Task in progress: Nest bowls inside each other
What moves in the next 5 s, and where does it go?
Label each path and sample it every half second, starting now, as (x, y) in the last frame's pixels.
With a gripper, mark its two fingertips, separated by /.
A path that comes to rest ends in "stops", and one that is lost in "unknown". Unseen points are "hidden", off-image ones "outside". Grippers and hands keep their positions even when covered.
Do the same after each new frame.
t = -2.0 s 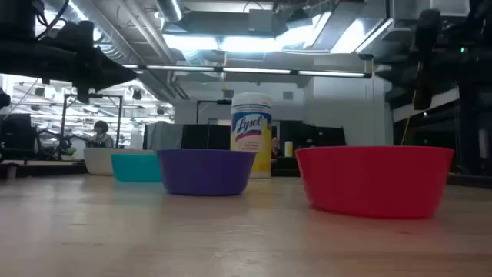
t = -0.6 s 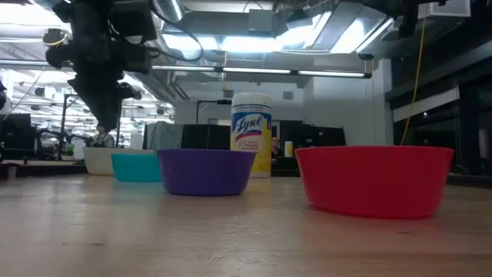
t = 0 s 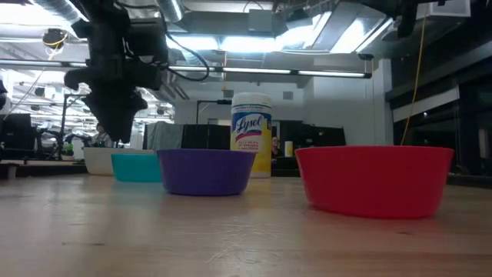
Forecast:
teal bowl: (140, 168) (140, 168) (167, 146) (149, 150) (132, 154) (118, 158) hidden hidden hidden hidden hidden
robot's left gripper: (127, 143)/(118, 141) (134, 162)/(123, 160) (162, 134)/(162, 134) (142, 103)/(142, 103) (129, 139)/(129, 139) (122, 153)/(122, 153) (154, 108)/(155, 105) (181, 78)/(177, 69) (203, 87)/(197, 72) (192, 118)/(183, 102) (199, 149)/(190, 137)
robot's right gripper: outside/(361, 1) outside outside outside outside outside outside outside outside stops

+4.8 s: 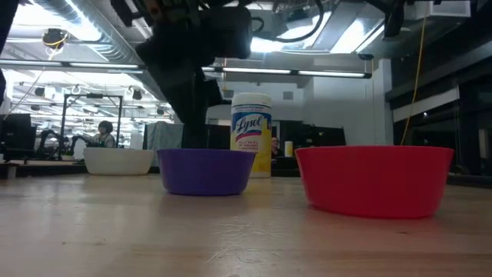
purple bowl: (207, 172) (211, 173) (218, 175) (221, 175) (221, 175) (221, 175) (224, 161) (216, 125) (174, 107) (147, 117) (143, 130)
robot's left gripper: (197, 135)/(188, 121) (213, 153)/(207, 144) (209, 134)/(205, 123) (199, 124)/(190, 97) (209, 122)/(210, 107) (218, 147)/(219, 132) (220, 173)/(221, 161) (227, 125)/(227, 125) (157, 102)/(157, 102) (135, 110)/(135, 110) (136, 130)/(136, 130)

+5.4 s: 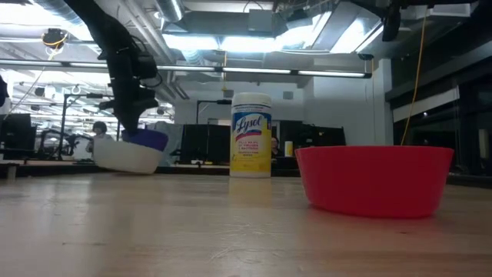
purple bowl: (145, 141) (133, 143) (134, 149) hidden hidden hidden hidden hidden hidden hidden hidden
robot's left gripper: (134, 136)/(134, 136) (124, 136)/(124, 136) (130, 136)/(134, 136) (133, 135)/(140, 134) (131, 142)/(134, 142) (207, 44)/(208, 40) (253, 41)/(258, 24) (266, 72)/(275, 54) (264, 74)/(272, 57) (256, 78)/(262, 61) (257, 81)/(263, 65)
robot's right gripper: outside/(349, 0) outside/(349, 0) outside/(349, 0) outside/(349, 0) outside/(349, 0) outside/(339, 8) (340, 8)/(338, 29) (405, 54)/(403, 82) (380, 108)/(384, 133) (372, 126)/(378, 150) (352, 114)/(360, 137)

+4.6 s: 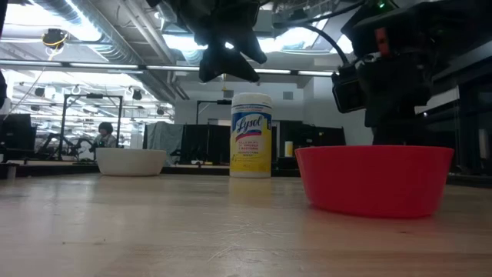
red bowl: (374, 182) (374, 182) (374, 182) (374, 182) (303, 121) (274, 84) (255, 73) (234, 38) (239, 38) (244, 38) (226, 59)
robot's left gripper: (256, 79)/(262, 62) (257, 81)/(263, 66) (257, 84)/(263, 69) (257, 85)/(263, 70) (262, 68)/(266, 53) (247, 29)/(247, 17) (227, 18)/(222, 6) (215, 26)/(206, 14) (216, 25)/(205, 12) (215, 29)/(203, 15) (185, 27)/(185, 27)
robot's right gripper: (368, 127)/(375, 151) (364, 123)/(371, 145) (379, 137)/(387, 157) (370, 160)/(380, 181) (317, 157)/(317, 158) (293, 133)/(293, 133) (265, 111)/(265, 111) (241, 78)/(241, 78) (245, 76)/(245, 76) (247, 73)/(247, 73) (245, 35)/(244, 62)

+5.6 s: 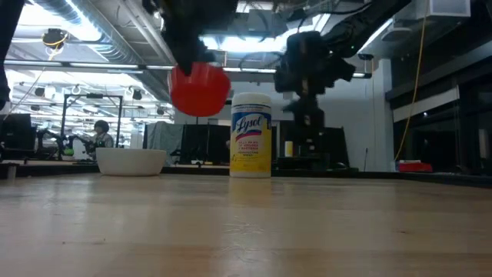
red bowl: (199, 89) (193, 82) (160, 105) (123, 129) (126, 137) (129, 145) (130, 150) (129, 154) stops
robot's left gripper: (186, 75)/(186, 75) (202, 76)/(202, 76) (170, 97)/(170, 97) (132, 123)/(132, 123) (136, 136)/(136, 136) (133, 147)/(133, 147) (133, 146)/(133, 145) (165, 107)/(167, 101) (219, 50)/(221, 36) (232, 28)/(235, 11) (237, 32)/(240, 16)
robot's right gripper: (281, 86)/(284, 109) (316, 116)/(319, 142) (285, 101)/(290, 130) (261, 77)/(264, 105) (251, 67)/(254, 93) (250, 64)/(252, 90) (249, 62)/(251, 88) (247, 51)/(248, 80) outside/(325, 24) outside outside

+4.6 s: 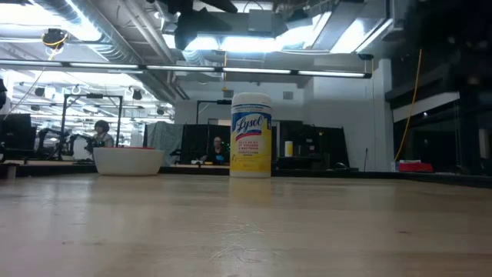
green bowl: hidden hidden hidden hidden hidden hidden (334, 53) (290, 48) (245, 42) (226, 37) (224, 34)
robot's left gripper: (232, 28)/(236, 13) (240, 30)/(244, 13) (246, 33)/(249, 15) (246, 31)/(249, 13) (246, 32)/(249, 14) (246, 30)/(248, 13) (234, 9)/(232, 3) outside (215, 15)/outside (206, 8)/outside (207, 9)/outside
robot's right gripper: outside outside outside outside outside outside (335, 110)/(335, 110) (238, 99)/(238, 99) (223, 83)/(223, 83) (224, 82)/(224, 82) (219, 72)/(219, 72)

